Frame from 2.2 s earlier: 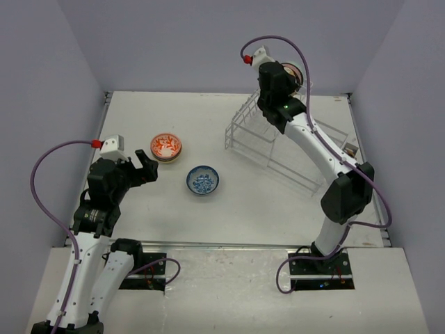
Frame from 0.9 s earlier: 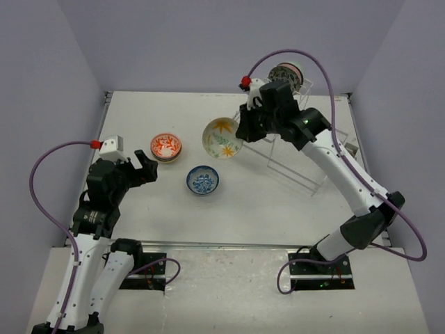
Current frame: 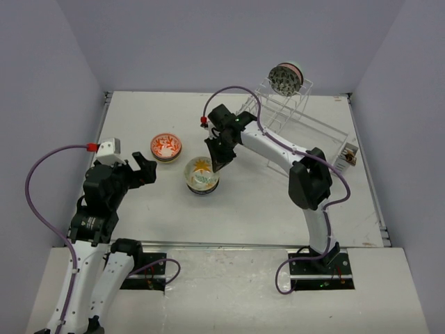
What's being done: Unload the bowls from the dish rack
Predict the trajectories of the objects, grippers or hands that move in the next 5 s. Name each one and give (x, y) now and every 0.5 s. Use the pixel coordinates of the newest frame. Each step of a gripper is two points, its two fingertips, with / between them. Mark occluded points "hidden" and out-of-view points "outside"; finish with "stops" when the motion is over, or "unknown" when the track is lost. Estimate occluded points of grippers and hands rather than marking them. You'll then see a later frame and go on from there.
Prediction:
robot's right gripper: (215, 171)/(215, 170) (217, 173)/(218, 173) (217, 174)/(217, 174) (215, 176)/(216, 176) (212, 176)/(218, 175) (212, 159)/(219, 156) (245, 101)/(268, 88) (279, 77)/(297, 62) (281, 72)/(288, 65) (288, 69)/(290, 67) (292, 71)/(293, 70)

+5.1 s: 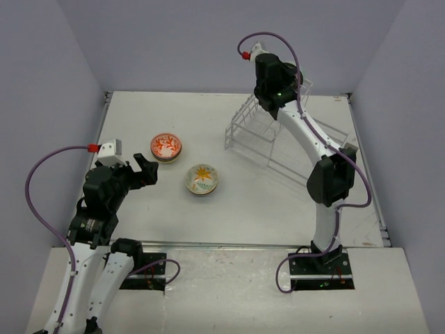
black leaf-patterned bowl: (286, 79) (284, 78) (282, 78) (275, 86) (250, 106) (207, 160) (201, 174) (201, 173) (201, 177) stops
robot's right gripper: (293, 72)/(293, 71) (294, 68)/(295, 68) (291, 71)/(292, 71) (293, 76)/(293, 76) (269, 98)/(269, 98) (220, 155)/(220, 155) (214, 168)/(214, 168) (214, 168)/(214, 168) (211, 173)/(215, 172) (214, 170)/(219, 169) (227, 128)/(244, 121)

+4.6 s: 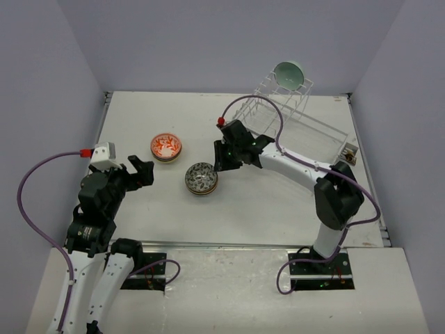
pale green bowl: (289, 76) (289, 76) hidden hidden hidden hidden hidden (248, 111) (212, 169) (197, 172) (201, 175)
robot's left gripper: (126, 166)/(152, 162) (129, 166)/(154, 161) (131, 166)/(156, 162) (133, 166)/(158, 163) (134, 166)/(159, 163) (134, 166)/(159, 163) (134, 166)/(158, 163) (133, 163)/(158, 162) (132, 159)/(157, 160) (137, 167)/(161, 166) (139, 167)/(163, 167)
robot's right gripper: (215, 169)/(221, 168) (235, 118)/(254, 110) (283, 85)/(303, 72) (290, 78)/(307, 66) (301, 69)/(302, 68) (302, 68)/(303, 68) (313, 56)/(313, 56) (259, 109)/(259, 109) (225, 172)/(225, 172) (211, 170)/(211, 170) (215, 174)/(215, 174)

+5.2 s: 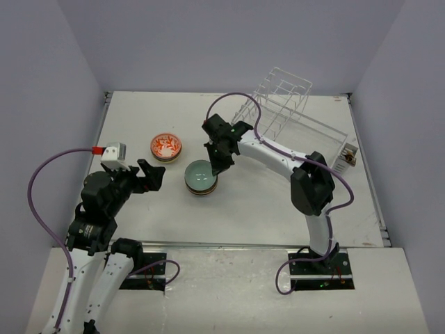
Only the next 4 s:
robot's left gripper: (139, 167)/(163, 167) (140, 167)/(164, 167) (136, 167)/(160, 166) (135, 167)/(160, 166) (135, 167)/(160, 166) (124, 167)/(150, 162) (103, 161)/(131, 151) (82, 165)/(114, 156) (80, 175)/(113, 168)
robot's right gripper: (215, 174)/(215, 174) (209, 175)/(216, 174) (211, 172)/(220, 171) (217, 176)/(217, 176) (214, 177)/(217, 176) (212, 163)/(229, 160) (254, 146)/(282, 143) (311, 167)/(340, 169) (311, 177)/(340, 179)

